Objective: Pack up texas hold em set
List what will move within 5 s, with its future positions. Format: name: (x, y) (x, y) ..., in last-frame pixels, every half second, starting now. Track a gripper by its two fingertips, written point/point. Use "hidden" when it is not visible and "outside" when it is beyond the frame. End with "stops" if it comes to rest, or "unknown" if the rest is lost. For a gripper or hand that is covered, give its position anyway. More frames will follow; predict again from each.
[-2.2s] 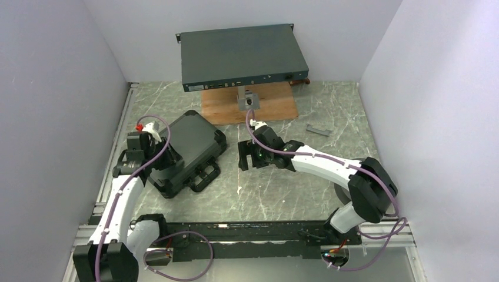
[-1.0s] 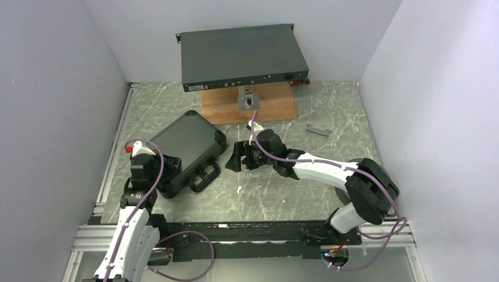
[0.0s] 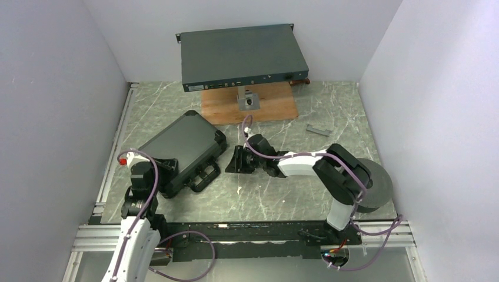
right gripper: (228, 172)/(225, 170) (223, 180)/(220, 178) (219, 182)/(216, 180) (215, 183)/(213, 181) (213, 184)/(210, 181) (212, 184)/(210, 181) (206, 176)/(204, 173) (201, 173)/(200, 171) (197, 171)/(195, 168) (196, 170)/(194, 167) (203, 168)/(202, 166)

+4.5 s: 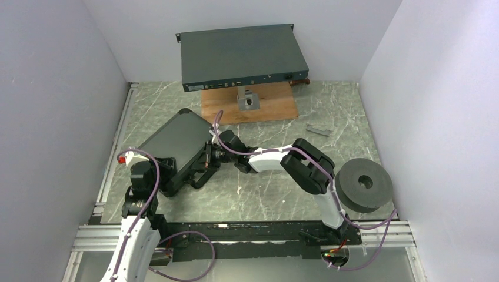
right gripper: (196, 170)/(194, 167) (204, 168)/(203, 165) (203, 166)/(202, 163) (199, 165)/(197, 163) (201, 168)/(200, 166) (204, 172)/(202, 170) (202, 173)/(201, 171) (199, 175)/(198, 172) (207, 173)/(205, 171) (219, 170)/(216, 168) (229, 168)/(223, 159)

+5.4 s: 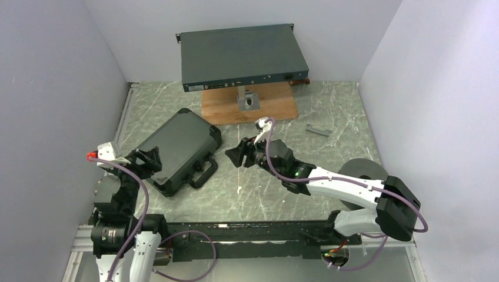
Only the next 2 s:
left gripper: (161, 167)/(157, 148) (169, 166)/(167, 149) (176, 160)/(157, 148) (178, 158)/(153, 148) (178, 157)/(153, 148)
right gripper: (235, 166)/(226, 152) (244, 167)/(236, 151) (259, 159)/(259, 140) (268, 156)/(272, 135) (272, 155)/(279, 133)

